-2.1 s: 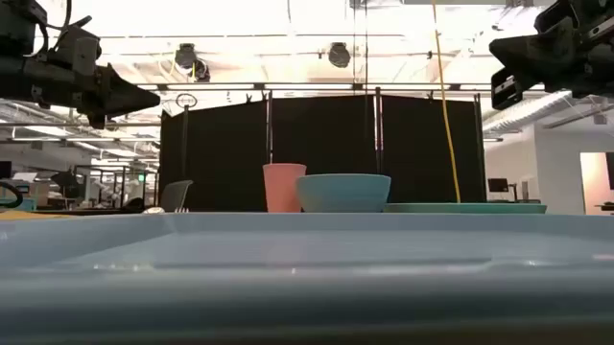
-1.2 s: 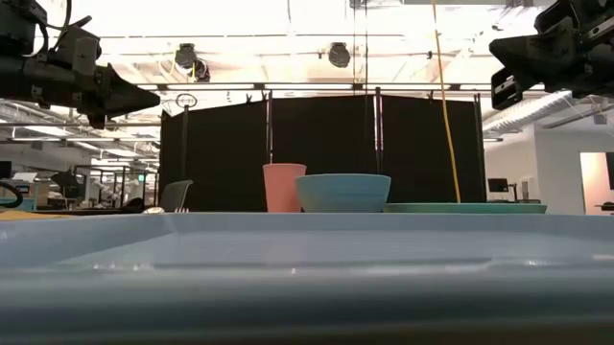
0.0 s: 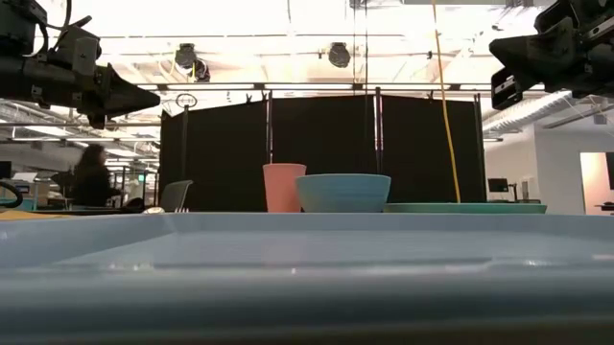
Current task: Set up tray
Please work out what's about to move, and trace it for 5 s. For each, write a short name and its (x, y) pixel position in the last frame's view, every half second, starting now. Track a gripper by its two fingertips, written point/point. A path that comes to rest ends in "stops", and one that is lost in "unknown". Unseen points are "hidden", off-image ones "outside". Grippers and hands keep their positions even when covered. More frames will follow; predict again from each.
robot's left gripper: (161, 100)/(161, 99) (161, 100)/(161, 99) (161, 100)/(161, 99) (161, 98)/(161, 96) (175, 69)/(176, 67) (312, 35)/(314, 33) (404, 87)/(409, 84) (384, 76)/(389, 72) (292, 15)/(292, 15) (202, 57)/(202, 57) (198, 75)/(198, 74)
robot's right gripper: (489, 70)/(489, 70) (489, 70)/(489, 70) (489, 70)/(489, 70) (489, 69)/(489, 69) (489, 71)/(489, 71) (490, 67)/(490, 67) (490, 63)/(490, 63) (489, 67)/(489, 67) (488, 71)/(488, 71) (472, 79)/(472, 79) (469, 115)/(469, 115)

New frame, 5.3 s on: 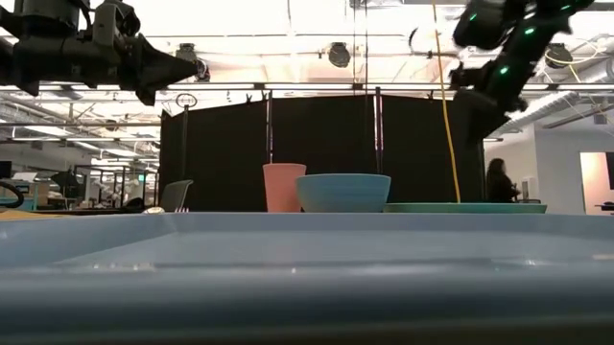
green plate: (464, 210) (464, 210) (464, 210) (463, 208) (462, 206) (429, 175) (416, 103) (491, 65) (526, 170) (529, 207) (527, 218)
robot's right gripper: (468, 147)/(468, 147) (476, 173)/(486, 171) (476, 208)/(488, 204) (483, 217)/(490, 214) (486, 209)/(486, 209) (466, 159)/(466, 159) (455, 106)/(455, 106) (473, 94)/(473, 94) (506, 154)/(506, 154) (499, 199)/(499, 199) (503, 210)/(501, 210)

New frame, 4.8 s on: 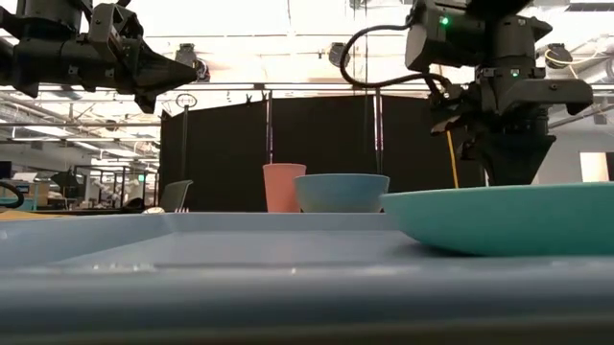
blue bowl: (342, 195) (342, 195) (342, 195) (342, 195) (342, 195) (342, 195) (342, 195) (342, 195) (345, 193) (348, 192) (368, 142)
robot's left gripper: (198, 71)/(197, 68) (198, 71)/(197, 68) (198, 73)/(197, 70) (198, 79)/(197, 76) (237, 88)/(237, 87) (326, 83)/(331, 81) (370, 146)/(375, 148) (344, 171)/(348, 170) (339, 198)/(342, 202) (345, 190)/(345, 190) (368, 137)/(368, 137)
robot's right gripper: (504, 212)/(504, 212) (505, 209)/(497, 210) (446, 65)/(441, 69) (483, 30)/(483, 30) (469, 65)/(469, 65) (469, 73)/(469, 73) (469, 75)/(469, 75) (470, 81)/(470, 81) (470, 82)/(470, 82) (469, 80)/(469, 80) (474, 78)/(474, 78)

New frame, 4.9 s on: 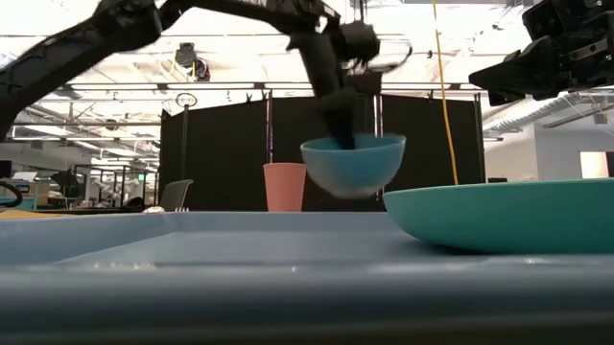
green plate: (530, 217) (530, 217) (530, 217) (530, 217) (530, 217) (530, 217) (528, 216) (516, 214) (501, 213) stops
blue bowl: (353, 165) (421, 69) (448, 43) (422, 22) (386, 10) (371, 4) (362, 0) (361, 0) (388, 5) (455, 17) (489, 136)
blue-grey tray: (331, 261) (331, 261) (331, 261) (331, 261) (331, 261) (331, 261) (329, 261) (317, 261) (302, 262) stops
robot's left gripper: (358, 152)/(358, 152) (447, 65)/(447, 65) (463, 50)/(463, 50) (444, 39)/(444, 39) (419, 21)/(419, 20) (407, 13)/(407, 12) (400, 5)/(399, 4) (399, 6)/(398, 5) (403, 2)/(403, 1) (471, 32)/(471, 32) (480, 131)/(480, 131)
robot's right gripper: (470, 80)/(470, 80) (471, 78)/(471, 78) (473, 95)/(473, 95) (475, 105)/(475, 105) (584, 136)/(584, 136) outside outside outside outside (520, 71)/(520, 71) (470, 35)/(470, 35)

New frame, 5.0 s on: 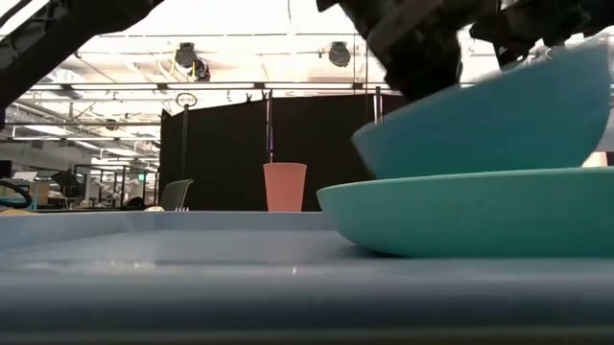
blue bowl: (489, 136) (498, 148) (526, 147) stops
robot's left gripper: (480, 131)/(480, 131) (486, 144)/(486, 143) (514, 128)/(515, 125) (463, 43)/(460, 38) outside (211, 54)/(211, 54) (207, 103)/(207, 103) (212, 96)/(211, 95) (213, 88)/(214, 87) (213, 91)/(213, 91) (211, 104)/(212, 103)
robot's right gripper: (470, 35)/(470, 35) (467, 46)/(467, 46) (469, 45)/(469, 45) (473, 48)/(473, 48) (482, 50)/(482, 50) (480, 22)/(480, 22) (472, 43)/(472, 43) (427, 45)/(427, 45) (337, 100)/(337, 100) (301, 126)/(301, 126) (285, 122)/(282, 122)

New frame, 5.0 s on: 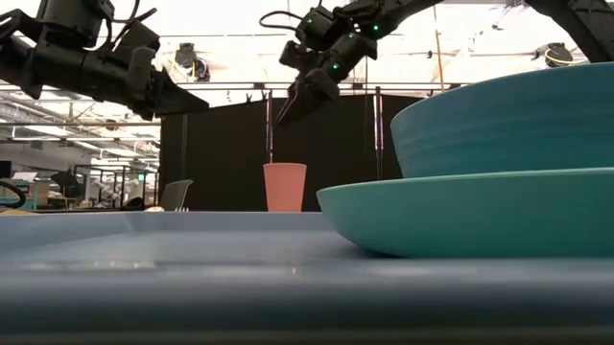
pink cup: (285, 190) (285, 190) (291, 189) (294, 167) (296, 141) (298, 134) (298, 166) (292, 173) (296, 173) (299, 173) (302, 173)
robot's right gripper: (284, 121)/(281, 121) (283, 153)/(282, 154) (294, 182)/(293, 180) (294, 145)/(294, 145) (312, 60)/(312, 60) (312, 113)/(312, 113) (307, 159)/(307, 159) (319, 164)/(319, 164) (330, 167)/(330, 167) (337, 170)/(325, 171) (330, 123)/(314, 126)

